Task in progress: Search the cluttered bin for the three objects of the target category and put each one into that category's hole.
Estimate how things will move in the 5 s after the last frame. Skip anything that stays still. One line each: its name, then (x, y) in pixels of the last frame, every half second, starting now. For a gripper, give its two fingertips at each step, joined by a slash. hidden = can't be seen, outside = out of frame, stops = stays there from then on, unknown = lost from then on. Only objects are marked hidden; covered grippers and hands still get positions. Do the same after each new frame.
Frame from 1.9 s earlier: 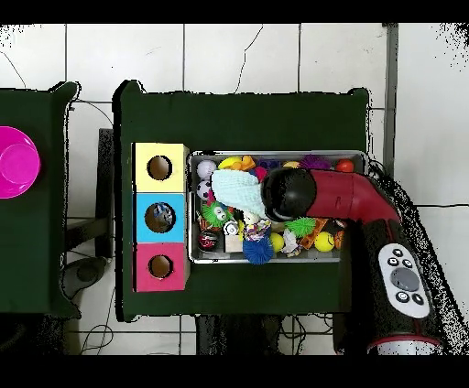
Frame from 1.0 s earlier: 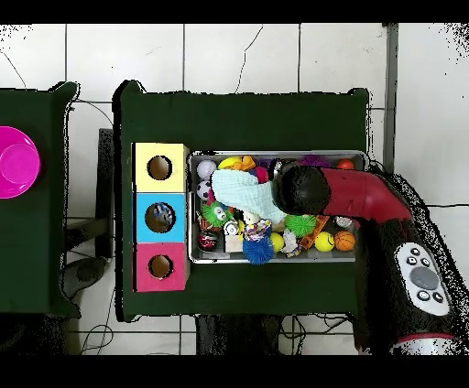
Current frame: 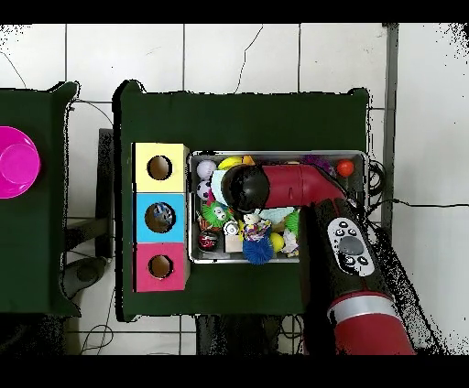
light blue cloth: (249, 194) (254, 200) (257, 203) (266, 207) (283, 215) (301, 216) (305, 215) (306, 215) (295, 214) (284, 210) (272, 206)
cream cloth: (255, 209) (256, 212) (257, 213) (261, 213) (270, 209) (272, 206) (273, 205) (273, 205) (271, 206) (269, 208) hidden
gripper: (240, 182)/(255, 183) (245, 195)/(259, 195) (254, 200)/(254, 200) (266, 204)/(266, 204) (295, 210)/(295, 210) (318, 209)/(318, 209) (323, 206)/(323, 206) (324, 204)/(324, 204) (306, 203)/(306, 203) (273, 199)/(273, 199) (247, 199)/(247, 199)

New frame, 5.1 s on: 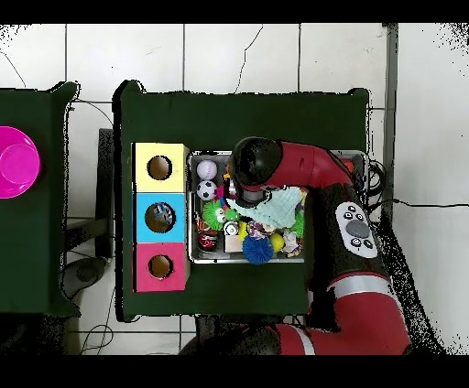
light blue cloth: (269, 206) (254, 203) (251, 203) (264, 202) (282, 198) stops
gripper: (243, 199)/(243, 199) (226, 197)/(226, 197) (212, 198)/(227, 197) (249, 200)/(264, 199) (300, 203)/(315, 203) (323, 207)/(338, 208) (318, 192)/(333, 192) (323, 175)/(337, 174) (326, 179)/(339, 177) (338, 179)/(338, 179) (322, 187)/(322, 187)

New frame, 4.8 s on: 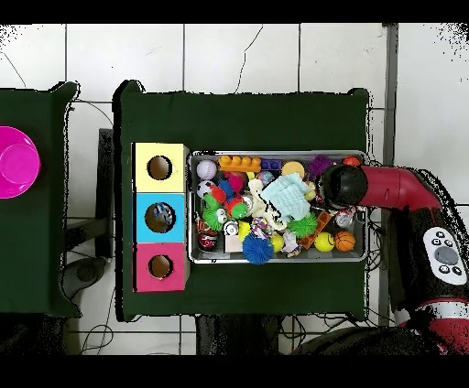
light blue cloth: (287, 195) (281, 200) (270, 206) (267, 206) (275, 205) (281, 203) stops
cream cloth: (267, 205) (266, 207) (264, 211) (264, 212) (270, 213) (275, 215) stops
purple spiky ball: (322, 168) hidden (273, 171) hidden (280, 176) stops
gripper: (334, 182)/(334, 182) (306, 188)/(306, 188) (274, 185)/(279, 185) (261, 189)/(275, 189) (289, 200)/(303, 200) (318, 208)/(332, 207) (327, 207)/(341, 207) (329, 202)/(342, 200) (336, 198)/(349, 196) (337, 188)/(350, 186) (336, 183)/(349, 181)

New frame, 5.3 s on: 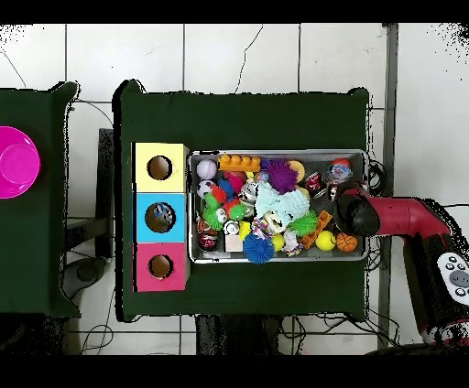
light blue cloth: (282, 202) (282, 202) (280, 204) (274, 206) (270, 206) (274, 201) (288, 189) stops
multicoloured crumpled paper: (340, 190) hidden hidden (308, 216) (295, 244) (286, 246) stops
blue-grey patterned ball: (340, 173) (323, 171) (322, 170) hidden hidden hidden hidden hidden (323, 169) stops
gripper: (343, 182)/(343, 182) (336, 179)/(336, 179) (322, 181)/(322, 181) (304, 208)/(304, 208) (282, 241)/(297, 240) (295, 198)/(309, 197) (314, 173)/(328, 171) (321, 168)/(336, 166) (334, 154)/(349, 153) (336, 153)/(350, 152) (328, 158)/(342, 157)

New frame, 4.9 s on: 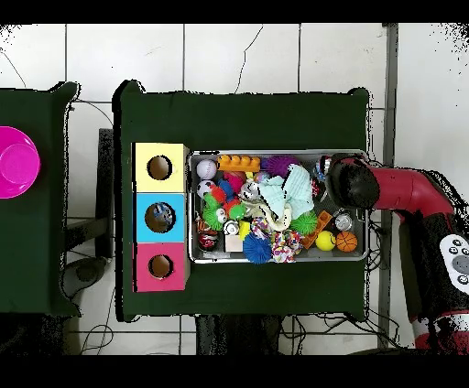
gripper: (329, 158)/(344, 157) (320, 158)/(334, 157) (312, 158)/(326, 157) (303, 166)/(316, 164) (310, 175)/(324, 172) (321, 177)/(335, 174) (330, 180)/(344, 178) (332, 190)/(345, 188) (332, 189)/(345, 187) (332, 170)/(346, 169) (330, 156)/(344, 154)

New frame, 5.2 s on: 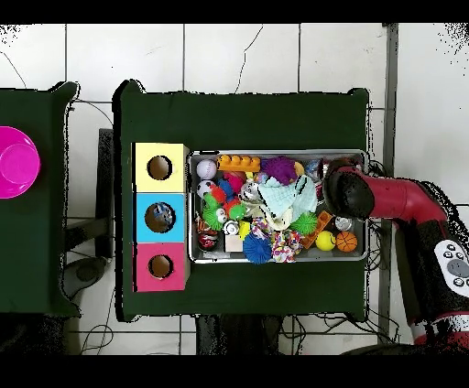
blue-grey patterned ball: (317, 170) (315, 169) (315, 168) (309, 166) (308, 165) (309, 168) stops
gripper: (327, 160)/(341, 159) (314, 177)/(328, 178) (311, 177)/(324, 177) (312, 171)/(312, 171) (313, 171)/(313, 171) (322, 172)/(322, 172) (331, 174)/(331, 174) (324, 165)/(339, 165) (324, 169)/(338, 169) (317, 175)/(331, 175) (309, 176)/(322, 176)

